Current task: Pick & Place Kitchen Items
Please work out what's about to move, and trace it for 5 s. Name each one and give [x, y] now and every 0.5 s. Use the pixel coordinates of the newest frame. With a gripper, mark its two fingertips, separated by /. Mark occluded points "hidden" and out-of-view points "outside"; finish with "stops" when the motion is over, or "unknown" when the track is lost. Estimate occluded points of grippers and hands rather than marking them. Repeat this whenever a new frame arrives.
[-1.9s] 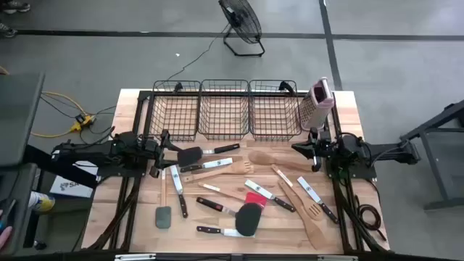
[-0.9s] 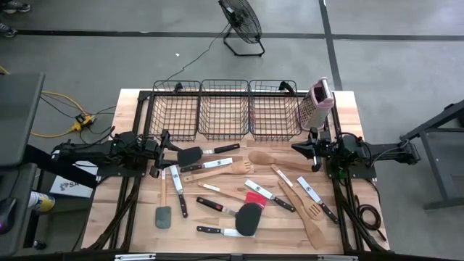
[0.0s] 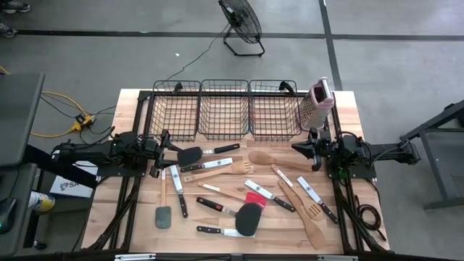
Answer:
robot's right gripper: [292, 146]/[292, 146] [292, 143]/[292, 143] [292, 142]/[292, 142] [290, 143]/[290, 143] [287, 160]/[287, 160] [289, 169]/[289, 169] [290, 168]/[290, 168] [287, 163]/[287, 163] [286, 164]/[286, 164] [284, 163]/[284, 161] [282, 165]/[284, 158]

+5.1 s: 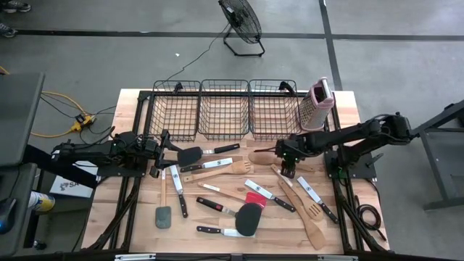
wooden spoon: [279, 161] [279, 161] [279, 161] [279, 164] [278, 157] [264, 133] [264, 112] [273, 93] [273, 99] [273, 104] [271, 105]
robot's right gripper: [282, 165]/[284, 157] [282, 168]/[283, 161] [282, 169]/[283, 164] [282, 168]/[282, 166] [276, 167]/[277, 165] [261, 144]/[262, 141] [267, 104]/[269, 102] [273, 98]/[275, 97] [273, 103]/[275, 102] [272, 107]/[274, 106] [271, 108]/[273, 107]

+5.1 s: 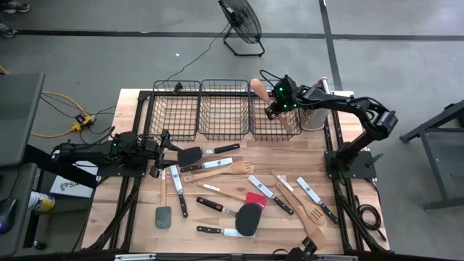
wooden spoon: [271, 105] [269, 109] [272, 117] stops
robot's right gripper: [271, 108]/[273, 107] [271, 109]/[274, 106] [269, 105]/[272, 103] [273, 113]/[276, 110] [287, 139]/[290, 136] [284, 156]/[288, 153] [279, 170]/[283, 166] [272, 175]/[278, 168] [273, 177]/[279, 171] [275, 176]/[278, 172] [276, 173]/[277, 171]

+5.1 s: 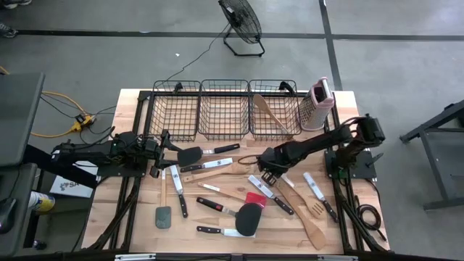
slotted wooden spoon with label: [299, 192] [287, 180] [268, 157] [262, 129] [267, 105] [281, 101] [281, 109] [283, 112] [279, 114] [275, 116] [274, 117]
robot's right gripper: [275, 171]/[277, 169] [265, 159]/[266, 157] [256, 134]/[257, 132] [262, 108]/[263, 105] [269, 85]/[271, 82] [277, 79]/[279, 77] [272, 86]/[274, 85] [268, 91]/[270, 89] [265, 92]/[270, 87] [270, 91]/[274, 87] [276, 125]/[278, 123]

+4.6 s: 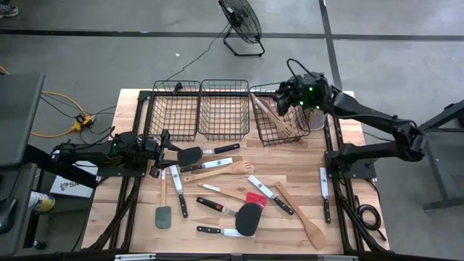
robot's right gripper: [270, 97]/[275, 93] [277, 129]/[277, 128] [279, 144]/[279, 144] [273, 139]/[273, 139] [266, 142]/[266, 142] [272, 169]/[272, 168] [279, 184]/[280, 183] [280, 193]/[284, 189] [288, 212]/[291, 208] [297, 216]/[301, 211] [301, 215]/[307, 208]

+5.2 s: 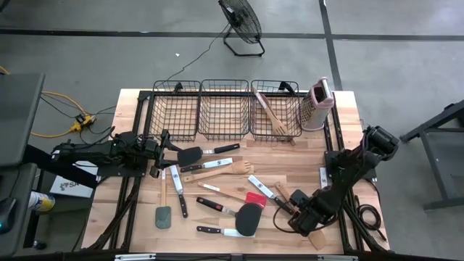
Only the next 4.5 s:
flat wooden spatula: [302, 217] [302, 217] [302, 216] [303, 207] [291, 174] [279, 135] [273, 109] [274, 103] [274, 105] [274, 107]
robot's right gripper: [300, 217]/[306, 210] [299, 217]/[305, 211] [300, 213]/[302, 211] [302, 203]/[304, 201] [283, 175]/[285, 173] [268, 137]/[270, 134] [273, 105]/[276, 103] [273, 105]/[276, 103] [272, 109]/[275, 107] [273, 111]/[275, 110]

